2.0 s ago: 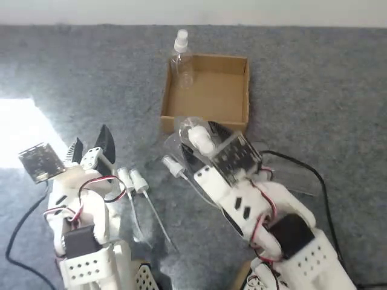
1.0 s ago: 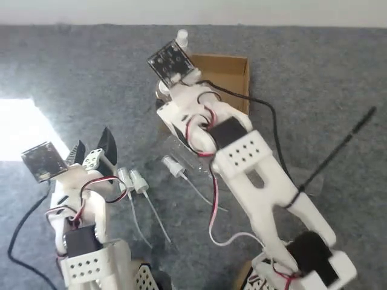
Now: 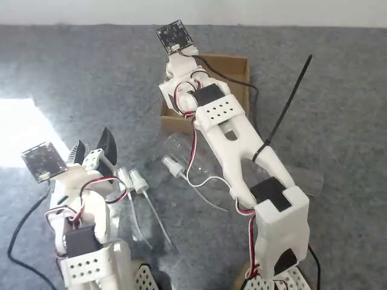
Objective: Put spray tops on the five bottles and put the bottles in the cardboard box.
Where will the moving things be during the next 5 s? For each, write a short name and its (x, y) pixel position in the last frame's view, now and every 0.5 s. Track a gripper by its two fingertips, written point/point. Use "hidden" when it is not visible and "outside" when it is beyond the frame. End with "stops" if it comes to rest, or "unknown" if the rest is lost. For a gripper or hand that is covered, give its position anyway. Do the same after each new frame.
right gripper: (170, 85)/(193, 76) (171, 83)/(195, 75) (171, 83)/(195, 75) (171, 86)/(194, 79) (171, 89)/(196, 81) (171, 89)/(199, 81) (171, 89)/(201, 80) (180, 95)/(210, 84) (196, 100)/(225, 88) (228, 103)/(259, 94) (254, 122)/(282, 110)

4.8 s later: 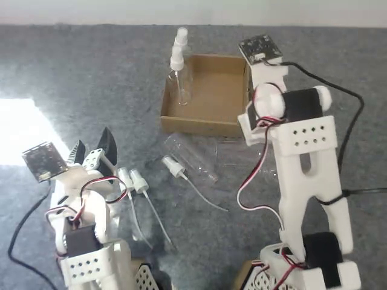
right gripper: (249, 110)/(280, 101) (261, 140)/(284, 123) (271, 163)/(289, 141) (276, 178)/(292, 155) (276, 186)/(292, 163) (274, 190)/(290, 166) (272, 191)/(287, 167) (271, 192)/(284, 168) (262, 195)/(278, 172) (251, 197)/(270, 175) (246, 200)/(266, 179)

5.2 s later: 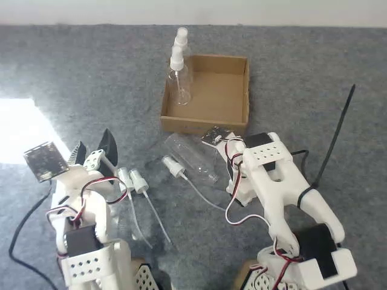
clear plastic bottle: hidden hidden hidden hidden hidden hidden hidden (232, 152) (236, 155) (238, 157) (238, 158)
left gripper: (80, 141)/(107, 129) (80, 141)/(107, 129) (80, 141)/(107, 129) (80, 141)/(107, 129) (80, 141)/(107, 129) (80, 141)/(107, 129) (80, 141)/(107, 129) (80, 141)/(107, 129) (81, 141)/(108, 129) (82, 141)/(110, 131) (84, 141)/(114, 133)
right gripper: (245, 201)/(265, 180) (242, 200)/(261, 182) (241, 203)/(259, 186) (242, 208)/(260, 191) (240, 208)/(259, 191) (235, 197)/(255, 181) (225, 177)/(248, 162) (217, 160)/(243, 146) (221, 156)/(248, 142) stops

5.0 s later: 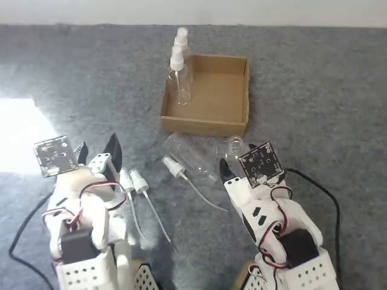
clear plastic bottle: (238, 158) (238, 158) (238, 158) (238, 158) (238, 158) (238, 158) (238, 158) (238, 159) (237, 160) (234, 161) (229, 163)
white spray top with tube: (131, 197) (131, 197) (131, 197) (131, 197) (127, 198) (121, 199) (115, 190) (112, 179) (109, 172) (101, 149) (89, 132)
left gripper: (84, 141)/(114, 133) (90, 139)/(119, 134) (100, 152)/(126, 149) (106, 173)/(131, 172) (110, 187)/(133, 187) (111, 187)/(127, 186) (108, 175)/(121, 173) (104, 162)/(117, 160) (101, 155)/(114, 153) (90, 135)/(106, 131) (74, 122)/(91, 113)
right gripper: (223, 158)/(250, 144) (223, 158)/(250, 144) (223, 158)/(250, 144) (223, 158)/(250, 144) (223, 158)/(250, 144) (223, 158)/(250, 144) (223, 158)/(250, 144) (223, 159)/(250, 144) (222, 160)/(248, 146) (219, 161)/(245, 147) (213, 165)/(239, 149)

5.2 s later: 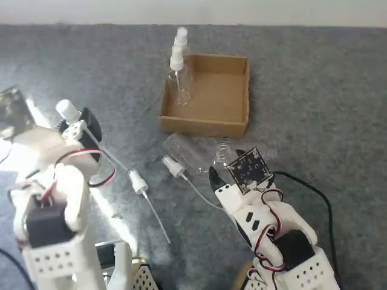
clear plastic bottle: (227, 164) (222, 163) (210, 171) (202, 176) stops
white spray top with tube: (85, 127) (82, 121) (95, 118) (111, 118) (130, 122) (144, 127) (156, 133) (169, 141) (177, 148) (185, 156) (191, 162)
left gripper: (68, 118)/(85, 108) (64, 117)/(84, 102) (75, 115)/(98, 99) (91, 113)/(114, 99) (111, 114)/(135, 102) (126, 117)/(150, 107) (138, 122)/(163, 115) (155, 128)/(177, 125) (164, 133)/(186, 132) (171, 142)/(195, 142) (179, 149)/(201, 151)
right gripper: (211, 166)/(236, 150) (205, 163)/(231, 146) (194, 173)/(217, 153) (186, 180)/(207, 158) (183, 182)/(204, 159) (182, 183)/(202, 160) (181, 184)/(201, 160) (181, 184)/(201, 160) (181, 184)/(201, 160) (183, 182)/(203, 157) (184, 182)/(203, 157)

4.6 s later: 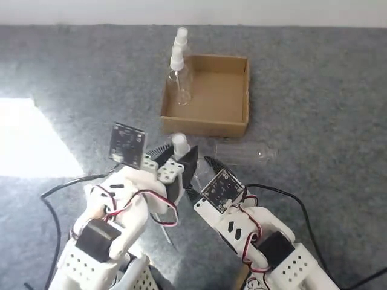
white spray top with tube: (187, 158) (192, 163) (193, 166) (189, 165) (189, 165) (189, 165) (191, 166) (191, 166) (191, 166) (191, 166) (199, 169)
left gripper: (174, 144)/(197, 145) (181, 150)/(203, 152) (183, 149)/(211, 156) (173, 142)/(201, 148) (166, 133)/(194, 138) (155, 127)/(183, 130) (154, 129)/(182, 132) (150, 129)/(177, 131) (144, 128)/(170, 128) (146, 130)/(172, 130) (167, 136)/(193, 141)

